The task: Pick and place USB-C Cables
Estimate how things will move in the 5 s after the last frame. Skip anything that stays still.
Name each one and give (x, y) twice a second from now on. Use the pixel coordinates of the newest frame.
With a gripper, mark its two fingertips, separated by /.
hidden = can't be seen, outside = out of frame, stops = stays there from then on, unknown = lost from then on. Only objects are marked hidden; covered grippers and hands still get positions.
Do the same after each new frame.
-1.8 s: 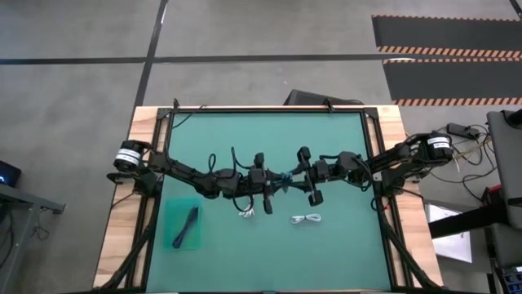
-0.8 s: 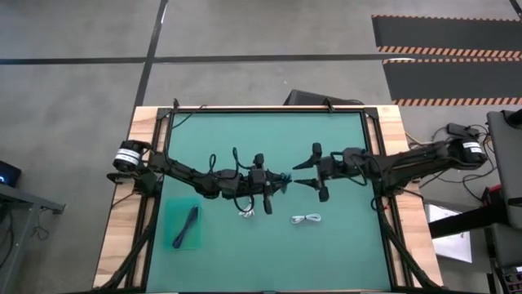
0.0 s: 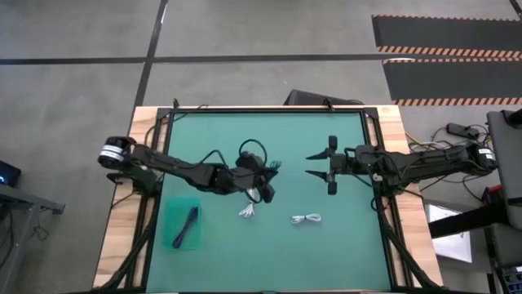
dark bundled USB-C cable: (272, 170) (238, 192) (205, 211) (185, 217) (177, 218) stops
robot's left gripper: (276, 170)/(277, 170) (247, 182)/(247, 182) (212, 200)/(212, 201) (187, 209)/(188, 209) (180, 208)/(180, 208) (181, 208)/(182, 209) (185, 210)/(185, 211) stops

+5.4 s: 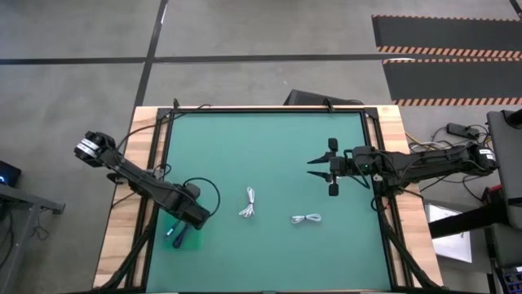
robot's left gripper: (186, 213)/(186, 214) (185, 213)/(186, 214) (185, 213)/(186, 214) (185, 213)/(186, 214) (184, 214)/(186, 215) (184, 214)/(186, 215) (184, 214)/(186, 216) (182, 215)/(189, 220) (193, 221)/(200, 226) (229, 205)/(234, 212) (241, 189)/(245, 196)

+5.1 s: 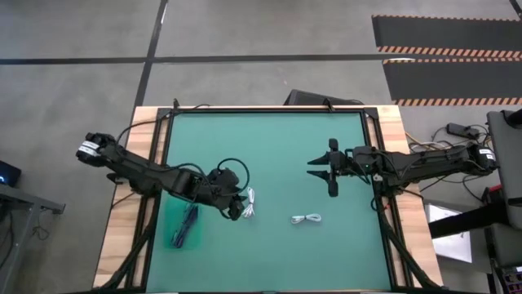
white bundled USB-C cable: (248, 203) hidden hidden hidden hidden hidden (253, 197) (252, 197) (239, 199) (221, 204) (208, 210)
robot's left gripper: (241, 190)/(246, 197) (249, 200)/(254, 206) (250, 199)/(256, 205) (249, 199)/(254, 205) (248, 200)/(250, 202) (249, 199)/(250, 200) (253, 196)/(253, 197) (253, 197)/(254, 198) (242, 201)/(243, 202) (226, 206)/(227, 207) (211, 208)/(212, 209)

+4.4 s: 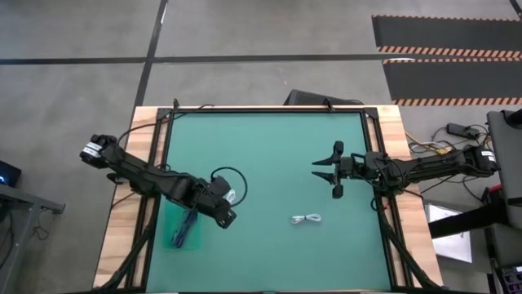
white bundled USB-C cable: (223, 203) (211, 209) (199, 217) hidden hidden hidden hidden hidden hidden hidden hidden
robot's left gripper: (226, 205)/(227, 206) (213, 205)/(214, 206) (205, 215)/(206, 216) (213, 242)/(214, 243) (221, 236)/(222, 238) (206, 231)/(206, 232) (186, 226)/(186, 227) (172, 213)/(172, 214) (173, 212)/(173, 215) (174, 212)/(174, 216) (176, 213)/(176, 218)
robot's right gripper: (312, 170)/(312, 164) (312, 170)/(312, 164) (312, 171)/(312, 164) (312, 170)/(312, 164) (311, 176)/(310, 169) (283, 184)/(282, 176) (276, 185)/(275, 178) stops

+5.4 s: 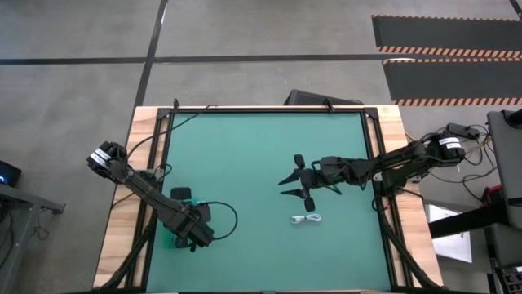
white bundled USB-C cable: (306, 218) (306, 218) (306, 218) (306, 218) (306, 217) (301, 215) (293, 213) (281, 211) (268, 209) stops
robot's left gripper: (183, 214)/(184, 222) (223, 207)/(223, 215) (244, 200)/(244, 208) (246, 192)/(247, 200) (247, 190)/(248, 198) (249, 191)/(250, 200) (255, 196)/(257, 204) (259, 196)/(261, 204) (266, 201)/(267, 210) (272, 203)/(273, 211) (272, 206)/(272, 208)
robot's right gripper: (278, 191)/(276, 184) (290, 212)/(288, 206) (306, 220)/(305, 215) (305, 223)/(304, 215) (303, 225)/(302, 219) (302, 221)/(302, 221) (287, 215)/(287, 215) (271, 215)/(271, 215) (268, 204)/(268, 204) stops

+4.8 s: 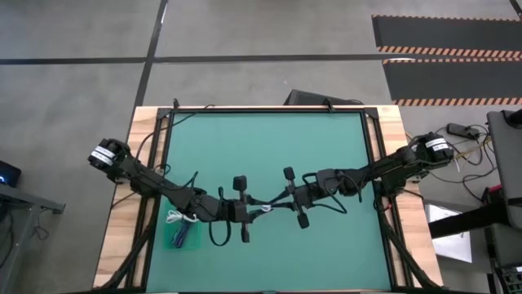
white bundled USB-C cable: (266, 208) (266, 208) (255, 204) hidden hidden (176, 221) stops
robot's left gripper: (272, 206)/(272, 208) (272, 206)/(272, 208) (263, 202)/(263, 204) (221, 203)/(222, 205) (186, 212)/(187, 214) (181, 214)/(183, 216) (182, 216)/(183, 217) (182, 216)/(183, 217) (180, 215)/(183, 218) (182, 216)/(185, 218) (210, 216)/(211, 220)
robot's right gripper: (268, 204)/(268, 204) (269, 207)/(267, 199) (278, 200)/(276, 191) (285, 195)/(283, 186) stops

